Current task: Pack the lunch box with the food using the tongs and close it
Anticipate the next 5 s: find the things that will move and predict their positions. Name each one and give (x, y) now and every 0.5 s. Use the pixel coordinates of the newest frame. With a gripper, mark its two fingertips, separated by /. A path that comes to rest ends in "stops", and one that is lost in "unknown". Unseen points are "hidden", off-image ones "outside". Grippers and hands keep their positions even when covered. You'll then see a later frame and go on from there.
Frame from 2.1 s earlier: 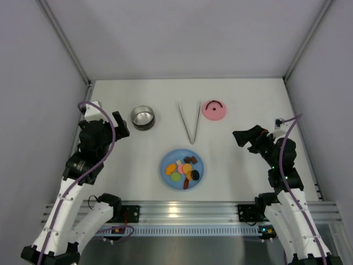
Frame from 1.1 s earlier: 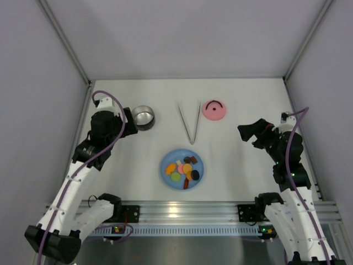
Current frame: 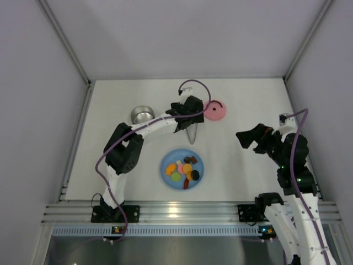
metal tongs: (190, 123) (190, 123) (190, 123) (190, 123) (186, 120) (182, 117) (176, 119) (167, 144) (167, 166) (170, 174) (173, 177)
robot's left gripper: (181, 118)/(199, 116) (183, 123)/(200, 121) (184, 126)/(200, 124) (184, 127)/(197, 126) (184, 128)/(191, 127) (182, 119)/(189, 119) (171, 122)/(180, 122) (160, 147)/(169, 149) (161, 169)/(169, 173) (163, 177)/(170, 181) (166, 180)/(173, 184)

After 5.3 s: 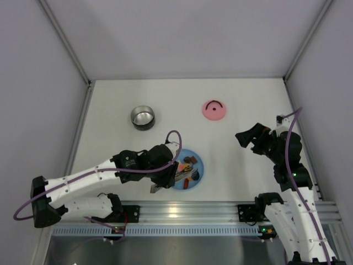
metal tongs: (174, 179) (175, 178) (169, 165) (157, 144) (151, 135) (144, 126) (144, 123) (161, 135) (172, 164) (172, 177) (172, 182)
black sandwich cookie: (195, 175) (196, 174) (188, 153) (174, 129) hidden hidden hidden hidden (137, 120) stops
robot's left gripper: (168, 181)/(174, 185) (170, 183)/(174, 186) (168, 168)/(173, 170) (146, 141)/(151, 141) (136, 129)/(141, 128) (137, 127)/(143, 126) (137, 127)/(144, 125) (158, 139)/(166, 140) (165, 167)/(173, 170) (164, 181)/(172, 185) (164, 184)/(172, 189)

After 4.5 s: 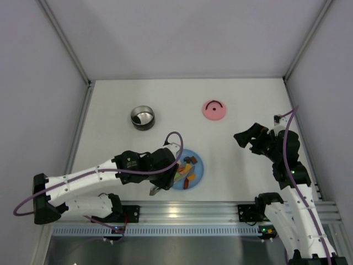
round orange biscuit: (187, 168) (187, 168) (187, 168) (187, 168) (188, 165) (188, 161) (188, 160) (188, 167) stops
orange swirl cookie: (190, 176) (190, 175) (191, 175) (190, 173) (189, 170) (189, 167) (189, 166) (194, 171) (195, 172) stops
red-brown sausage: (186, 183) (186, 183) (186, 183) (186, 183) (186, 180) (188, 172) (189, 171) (189, 177) stops
robot's left gripper: (164, 181)/(172, 185) (164, 185)/(172, 189) (164, 188)/(172, 192) (166, 187)/(173, 192) (169, 185)/(174, 188) (168, 178)/(173, 181) (165, 176)/(170, 179) (165, 177)/(171, 180) (163, 178)/(172, 183) (164, 179)/(173, 185) (164, 182)/(172, 187)

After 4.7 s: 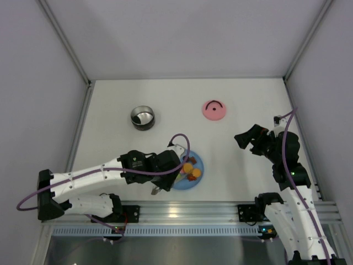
metal tongs: (172, 177) (171, 178) (171, 178) (172, 177) (173, 178) (173, 177) (173, 176) (170, 172) (166, 166) (153, 150) (138, 131)
round orange biscuit: (188, 168) (188, 169) (188, 170) (188, 169) (188, 169) (192, 171) (193, 172) (190, 166) (184, 157) (166, 137) (147, 118)
robot's left gripper: (164, 180)/(172, 186) (163, 184)/(171, 189) (162, 182)/(171, 187) (163, 180)/(172, 185) (165, 181)/(173, 187) (168, 182)/(173, 185) (170, 180)/(174, 183) (168, 175)/(172, 178) (163, 170)/(167, 173) (148, 152)/(153, 152) (133, 132)/(137, 131)

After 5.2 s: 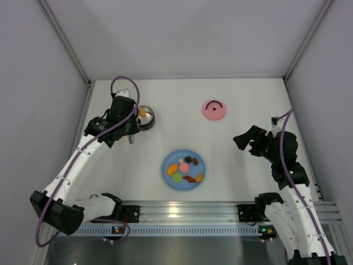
metal tongs: (135, 124) (136, 123) (138, 122) (159, 145) (167, 168) (168, 171) (170, 175) stops
robot's left gripper: (132, 128)/(136, 127) (132, 127)/(138, 125) (133, 125)/(140, 124) (150, 136)/(158, 137) (160, 171)/(168, 174) (160, 174)/(169, 177) (161, 177)/(170, 181) (162, 179)/(170, 183) (163, 180)/(171, 184) stops

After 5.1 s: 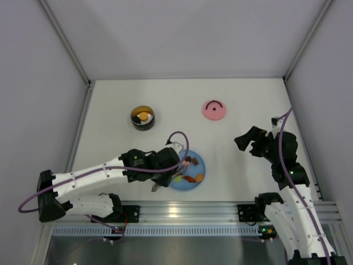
metal tongs: (171, 175) (166, 165) (147, 138) (136, 124) (143, 126) (156, 134) (167, 154) (176, 168) (179, 169) stops
round pink cookie: (186, 165) (181, 150) (155, 122) (140, 112) (141, 114) hidden (144, 120) stops
robot's left gripper: (166, 180)/(170, 182) (164, 172)/(168, 174) (137, 138)/(141, 138) (135, 129)/(139, 128) (133, 128)/(140, 126) (140, 129)/(148, 129) (161, 156)/(169, 159) (168, 169)/(176, 173) (171, 171)/(179, 176) (173, 172)/(181, 176) (174, 172)/(182, 176)

